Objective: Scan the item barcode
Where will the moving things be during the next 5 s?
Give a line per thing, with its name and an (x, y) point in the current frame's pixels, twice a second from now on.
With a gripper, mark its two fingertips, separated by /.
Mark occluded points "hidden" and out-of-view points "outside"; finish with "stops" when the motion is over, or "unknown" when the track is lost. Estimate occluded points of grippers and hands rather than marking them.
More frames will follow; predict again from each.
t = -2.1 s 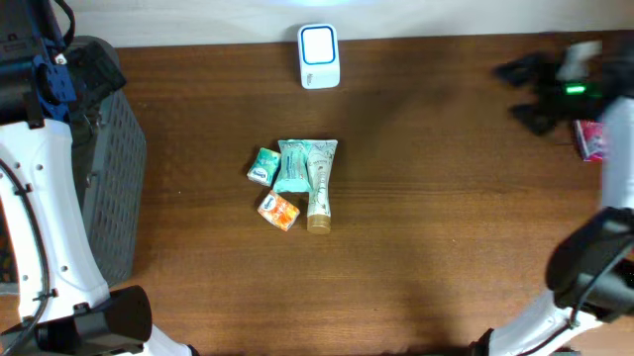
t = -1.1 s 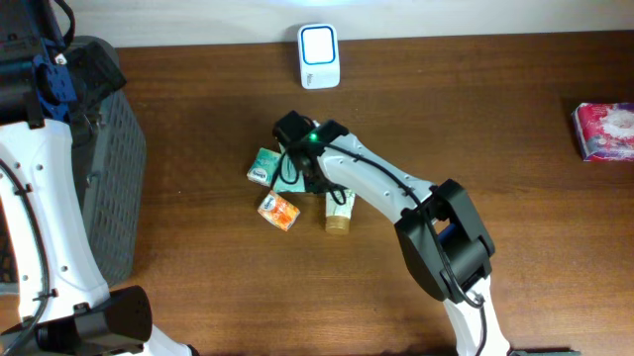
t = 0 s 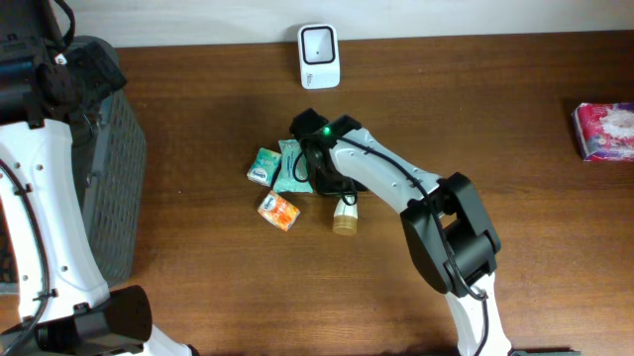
white tube with gold cap: (347, 187) (359, 160) (382, 177) (380, 179) (384, 180) (389, 181) (381, 186) (370, 192) (360, 198) (354, 197) (363, 175)
robot's right gripper: (348, 189)/(349, 189) (353, 165)/(353, 165) (389, 158)/(408, 169) (381, 190)/(382, 190) (364, 194)/(373, 193) (392, 149)/(434, 150) (383, 170)/(383, 170) (367, 173)/(368, 173) (374, 180)/(374, 180) (347, 187)/(385, 195) (359, 158)/(360, 158)

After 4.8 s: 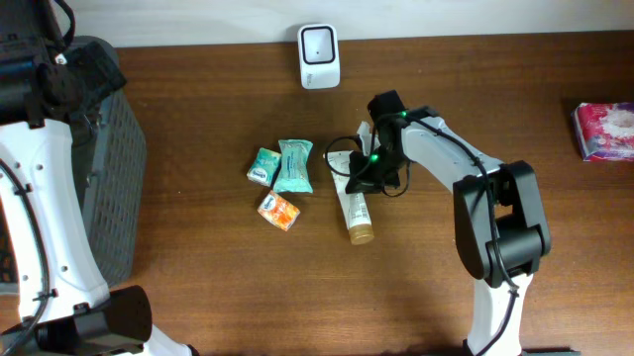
white tube with gold cap: (351, 196) (382, 144) (382, 154) (382, 164) (380, 183) (366, 187) (353, 185) (340, 182) (354, 187) stops
robot's right gripper: (350, 191)/(350, 191) (382, 136)/(382, 136) (363, 115)/(363, 115) (374, 141)/(374, 141) (369, 182)/(389, 182) (344, 170)/(389, 170) (342, 178)/(375, 188) (323, 176)/(351, 181) (352, 187)/(392, 189) (327, 175)/(369, 175) (345, 169)/(385, 172)

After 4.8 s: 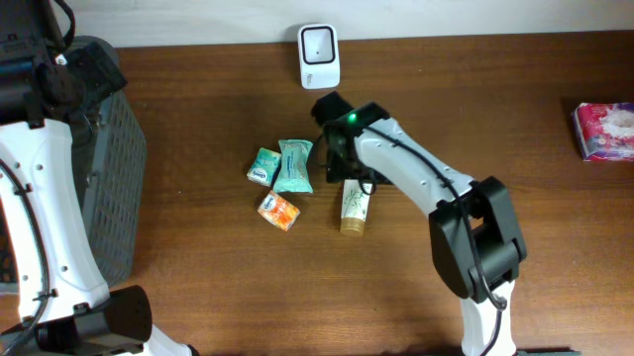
white tube with gold cap: (358, 188) (358, 188) (358, 188) (379, 196) (388, 205) (379, 196) (352, 158) (359, 179) (380, 179) (371, 179) (362, 178)
robot's right gripper: (346, 175)/(389, 177) (341, 170)/(372, 174) (324, 182)/(357, 178) (354, 189)/(384, 184) (367, 201)/(397, 201) (385, 194)/(385, 194) (347, 148)/(347, 148) (354, 173)/(356, 174) (380, 173)/(380, 173) (343, 150)/(389, 150) (374, 150)/(409, 158)

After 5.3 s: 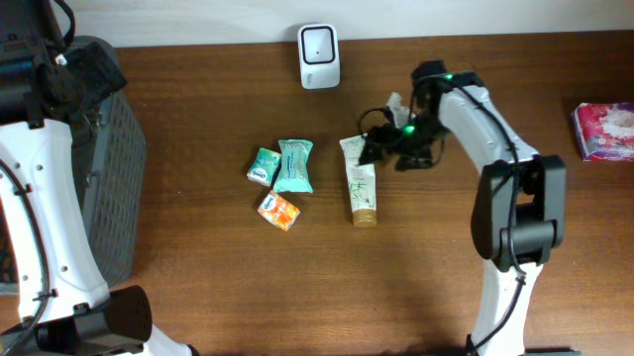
white tube with gold cap: (361, 178) (362, 178) (348, 115) (329, 32) (330, 34) (329, 39) (330, 36) (359, 48) (432, 82) (505, 116) (555, 137)
robot's right gripper: (360, 162)/(393, 167) (343, 182)/(374, 180) (332, 112)/(336, 111) (321, 20)/(324, 20) (326, 24)/(330, 25) (319, 13)/(320, 14) (328, 28)/(330, 29) (331, 26)/(333, 27) (476, 34)/(477, 35) (569, 113)/(579, 116) (506, 114)/(536, 126)

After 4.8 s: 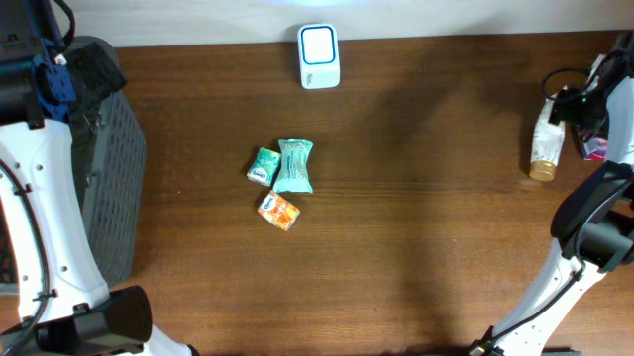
white tube with gold cap: (549, 136) (564, 138) stops
teal wipes packet: (293, 166) (293, 166) (293, 166) (293, 166) (293, 166) (293, 166) (293, 166) (293, 166) (291, 167) (292, 167) (335, 165)
robot's right gripper: (551, 120)/(587, 131) (396, 111)/(431, 129) (301, 158)/(343, 153) (282, 172)/(324, 162) (272, 154)/(313, 148) (281, 165)/(320, 162) (300, 158)/(342, 158) (294, 159)/(334, 160) (289, 163)/(324, 165) (283, 161)/(312, 163) (303, 174)/(304, 174)

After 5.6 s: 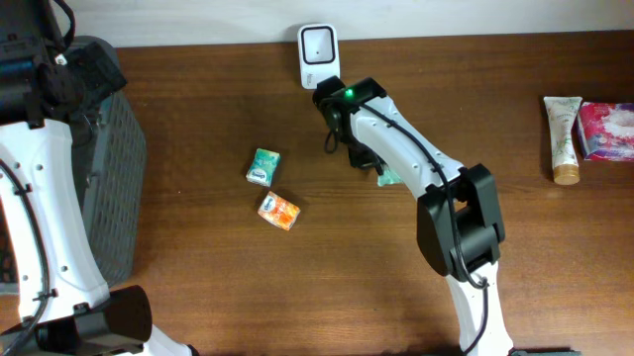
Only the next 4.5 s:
teal wipes packet: (387, 162) (385, 173) (382, 184) (384, 184) (384, 184) (383, 180) (399, 179) (394, 182) (382, 186) (375, 188)
robot's right gripper: (392, 158)/(394, 157) (375, 179)/(391, 174) (379, 174)/(379, 174) (388, 166)/(425, 157) (392, 158)/(422, 165) (380, 183)/(380, 183) (415, 163)/(415, 163) (333, 184)/(361, 175) (387, 161)/(391, 161) (375, 189)/(375, 189)

